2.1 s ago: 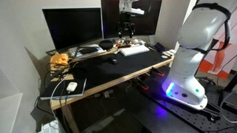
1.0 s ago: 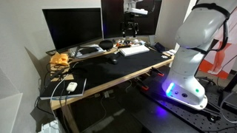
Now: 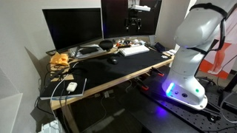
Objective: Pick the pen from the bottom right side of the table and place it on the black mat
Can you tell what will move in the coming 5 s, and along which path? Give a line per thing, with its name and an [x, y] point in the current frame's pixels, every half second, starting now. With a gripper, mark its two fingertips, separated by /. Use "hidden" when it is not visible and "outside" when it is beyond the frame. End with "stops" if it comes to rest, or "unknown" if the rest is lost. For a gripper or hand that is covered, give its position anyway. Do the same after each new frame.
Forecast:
gripper: [137, 32]/[128, 32] [141, 31]/[133, 31] [147, 31]/[138, 30] [149, 32]/[140, 30] [149, 32]/[140, 31] [157, 31]/[148, 30] [165, 33]/[155, 32] [168, 38]/[158, 37] [169, 43]/[159, 41] stops

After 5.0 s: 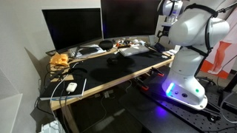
gripper: [169, 43]/[159, 42] [170, 44]/[162, 42] [173, 48]/[165, 45] [174, 52]/[167, 49] [175, 55]/[168, 52] [174, 56]/[168, 54] [173, 56]/[171, 55] [173, 55]/[171, 55] [172, 54]/[170, 53] [172, 53]/[170, 52] [175, 53]/[168, 50]

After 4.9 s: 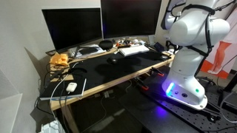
gripper: [174, 53]/[169, 51] [174, 53]/[168, 51] [173, 54]/[168, 52] [171, 55]/[170, 55] [172, 55]/[171, 55] [174, 57]/[173, 56] [174, 56]/[173, 55] [174, 54]/[173, 54] [175, 54]/[174, 54] [175, 54]/[174, 54] [173, 53]/[171, 53]

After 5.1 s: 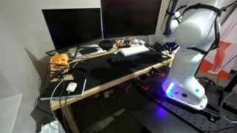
pen: [167, 52] [161, 51] [155, 50] [151, 49] [149, 47] [145, 46] [139, 45] [139, 45] [138, 45] [134, 46] [130, 49]
gripper: [171, 53]/[170, 53] [163, 51]/[162, 51] [158, 50]/[157, 51] [152, 49]/[151, 49] [151, 48]/[150, 48] [149, 46]/[148, 47] [142, 46]/[141, 46] [142, 46]/[141, 46] [141, 45]/[140, 46] [135, 46]/[134, 46] [132, 50]/[131, 51]

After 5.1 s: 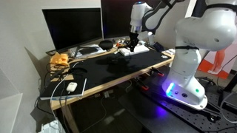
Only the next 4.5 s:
pen: [129, 50] [128, 53] [128, 56] [128, 56] [129, 57] [130, 58] [132, 59] [133, 61] stops
gripper: [132, 51]/[131, 51] [131, 55]/[130, 55] [132, 57]/[131, 58] [132, 58]/[131, 59] [132, 59]/[131, 59] [133, 59]/[133, 60] [136, 60]/[135, 60] [138, 58]/[135, 61] [137, 56]/[132, 62] [134, 58]/[129, 64]

